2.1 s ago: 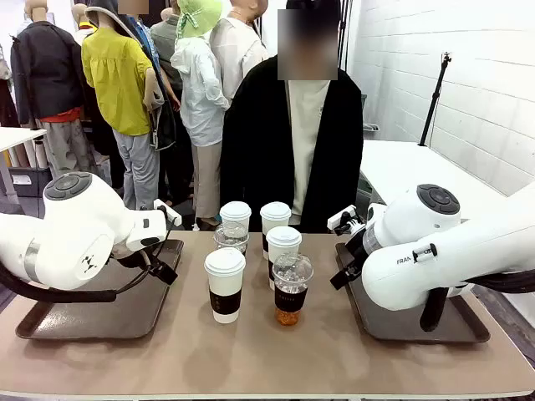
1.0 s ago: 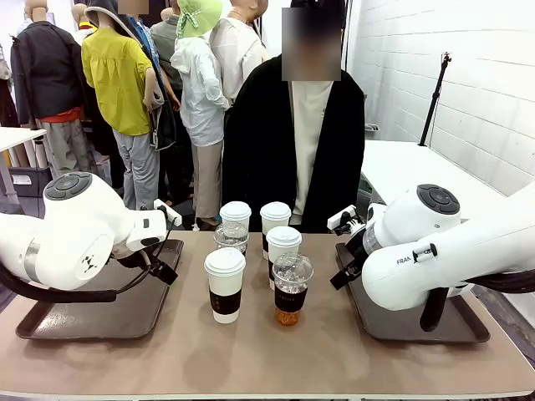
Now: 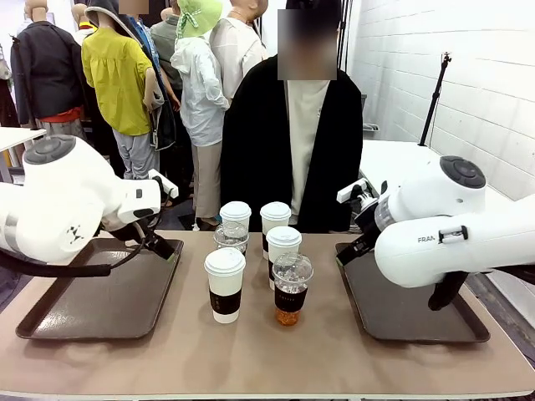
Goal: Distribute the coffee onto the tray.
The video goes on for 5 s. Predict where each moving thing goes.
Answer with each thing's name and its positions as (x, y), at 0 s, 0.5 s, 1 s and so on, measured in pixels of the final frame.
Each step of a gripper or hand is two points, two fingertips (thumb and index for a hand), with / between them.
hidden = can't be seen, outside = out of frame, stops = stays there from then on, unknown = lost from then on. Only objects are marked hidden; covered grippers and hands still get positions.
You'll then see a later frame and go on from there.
white lidded paper cup with black sleeve: (225, 285) (225, 285) (225, 285) (225, 285) (225, 285) (225, 285) (225, 285) (225, 285) (225, 285) (222, 281) (201, 255)
hand on the left: outside outside outside outside outside outside (182, 205)/(170, 212) (198, 223)/(184, 233) (222, 248)/(208, 261) (228, 242)/(225, 261) (208, 216)/(196, 231)
robot's left gripper: (169, 258)/(143, 240) (166, 245)/(140, 225) (169, 239)/(150, 216) (156, 243)/(148, 218) (155, 236)/(145, 212) stops
robot's right gripper: (367, 245)/(341, 260) (370, 234)/(344, 250) (368, 220)/(345, 235) (368, 216)/(350, 230) stops

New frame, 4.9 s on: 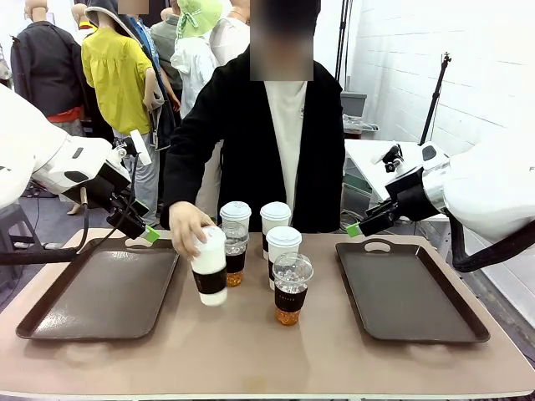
white lidded paper cup with black sleeve: (209, 266) (169, 226) (118, 229) (75, 255) (64, 269) (54, 283) (50, 289) stops
hand on the left: (215, 226)/(205, 242) (178, 192)/(161, 202) (135, 202)/(101, 206) (99, 232)/(44, 233) (92, 243)/(35, 241) (84, 254)/(25, 250) (99, 249)/(28, 236) (226, 209)/(217, 215) (222, 226)/(217, 233) stops
robot's right gripper: (368, 216)/(349, 231) (362, 218)/(346, 235) (355, 228)/(346, 249) (350, 242)/(345, 265) (351, 241)/(346, 263) (342, 238)/(341, 260) (340, 242)/(337, 261) (333, 259)/(333, 280) (331, 271)/(334, 294) (331, 271)/(334, 293) (324, 276)/(327, 298)

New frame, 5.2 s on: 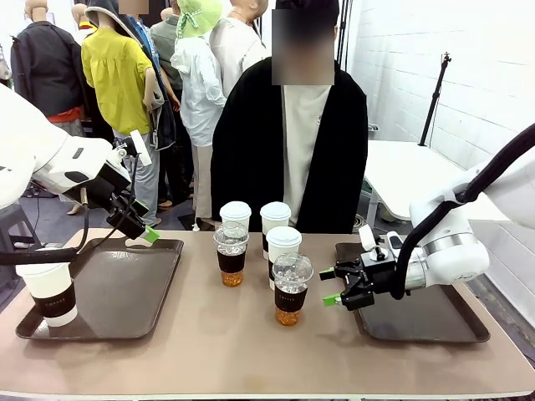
white lidded paper cup with black sleeve: (275, 231) (275, 231) (275, 231) (275, 231) (275, 231) (280, 219) (284, 206) (279, 196) (270, 198) (218, 197) (151, 209)
clear plastic iced coffee cup: (291, 289) (291, 289) (291, 289) (291, 289) (291, 289) (290, 289) (299, 284) (345, 257) (371, 252) (371, 253) (373, 245)
hand on the left: (223, 229)/(219, 237) outside outside outside outside outside (265, 192)/(259, 201) (284, 172)/(276, 186) (274, 177)/(268, 192) (225, 176)/(211, 192) (165, 187)/(143, 194)
hand on the right: outside outside outside outside (276, 216)/(288, 225) (273, 211)/(287, 220) (274, 201)/(285, 212) (270, 189)/(280, 199) (274, 193)/(286, 203) outside outside
robot's right gripper: (320, 278)/(323, 301) (309, 280)/(312, 302) (302, 284)/(305, 306) (294, 284)/(298, 306) (286, 283)/(288, 305) (281, 288)/(283, 303) (287, 284)/(289, 298) (339, 256)/(343, 267) (362, 253)/(368, 263) (362, 255)/(368, 265) (364, 249)/(369, 258)

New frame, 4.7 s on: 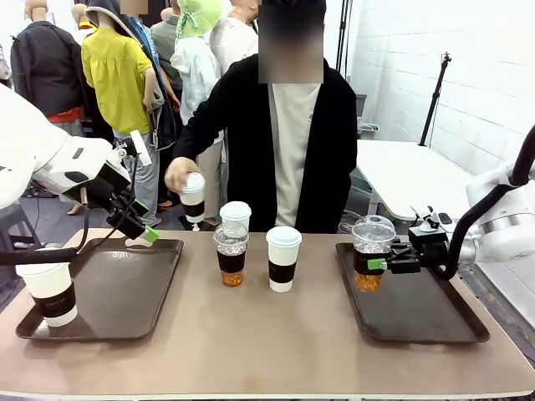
white lidded paper cup with black sleeve: (192, 197) (124, 216) (93, 246) (85, 254) (82, 257) (79, 261) stops
clear plastic iced coffee cup: (371, 253) (374, 240) (375, 243) stops
hand on the left: (201, 175)/(183, 191) (140, 195)/(117, 196) (113, 216)/(68, 228) (138, 221)/(101, 233) (176, 221)/(154, 232) (215, 221)/(207, 231) (222, 229)/(217, 237) (222, 228)/(217, 236) (222, 224)/(212, 232) (227, 208)/(216, 225) (230, 201)/(224, 220)
robot's right gripper: (362, 255)/(368, 265) (366, 242)/(371, 252) (369, 242)/(371, 251) (369, 246)/(370, 254) (370, 245)/(371, 255) (374, 245)/(376, 256) (388, 250)/(390, 260) (396, 256)/(397, 266) (394, 256)/(395, 266) (390, 264)/(393, 274) (385, 267)/(389, 280)

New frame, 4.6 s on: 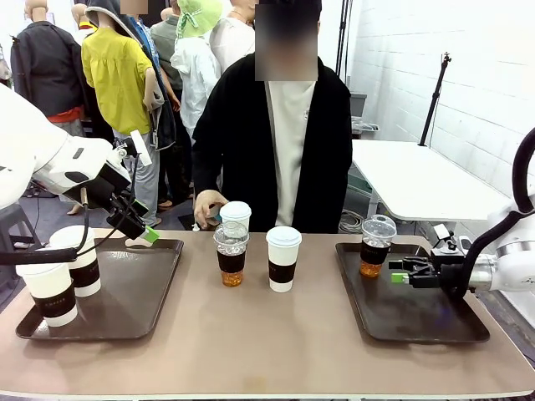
white lidded paper cup with black sleeve: (236, 230) (238, 223) (240, 217) (192, 203) (109, 221) (96, 237) stops
hand on the left: (228, 204)/(217, 223) (231, 200)/(226, 220) (233, 197)/(235, 216) (191, 180)/(181, 203) (113, 201)/(94, 217) (111, 215)/(89, 223) (145, 225)/(128, 224) (216, 221)/(199, 220) (223, 223)/(210, 227) (227, 224)/(217, 233) (220, 226)/(210, 232)
hand on the right: outside outside outside outside outside outside outside outside outside (318, 228)/(325, 235) (289, 227)/(302, 239)
robot's right gripper: (389, 266)/(392, 277) (383, 267)/(387, 280) (368, 269)/(373, 284) (355, 271)/(360, 287) (344, 267)/(348, 284) (337, 266)/(339, 282) (332, 266)/(333, 284) stops

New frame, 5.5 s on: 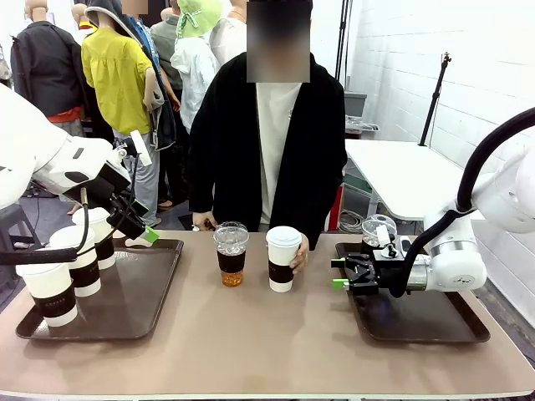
white lidded paper cup with black sleeve: (283, 259) (283, 239) (272, 194) (243, 180) (217, 190) (169, 223) (130, 251) (127, 255) (124, 259) stops
hand on the left: (217, 226)/(208, 232) (223, 214)/(213, 221) (245, 167)/(234, 177) (256, 156)/(245, 169) (230, 166)/(217, 179) (186, 200)/(166, 208) (158, 226)/(133, 230) (189, 224)/(170, 228) (220, 221)/(207, 227) (236, 221)/(227, 227) (229, 223)/(220, 230)
hand on the right: (267, 245)/(290, 266) (270, 226)/(288, 244) (264, 184)/(273, 197) (250, 168)/(244, 182) (254, 179)/(256, 191) (288, 207)/(292, 216) (314, 230)/(320, 236) outside outside outside outside
robot's right gripper: (331, 265)/(333, 283) (331, 265)/(333, 283) (331, 265)/(333, 283) (331, 265)/(333, 283) (331, 265)/(333, 283) (331, 265)/(333, 283) (331, 265)/(333, 283) (331, 265)/(333, 283) (331, 265)/(333, 283) (324, 266)/(326, 284) (309, 261)/(309, 278)

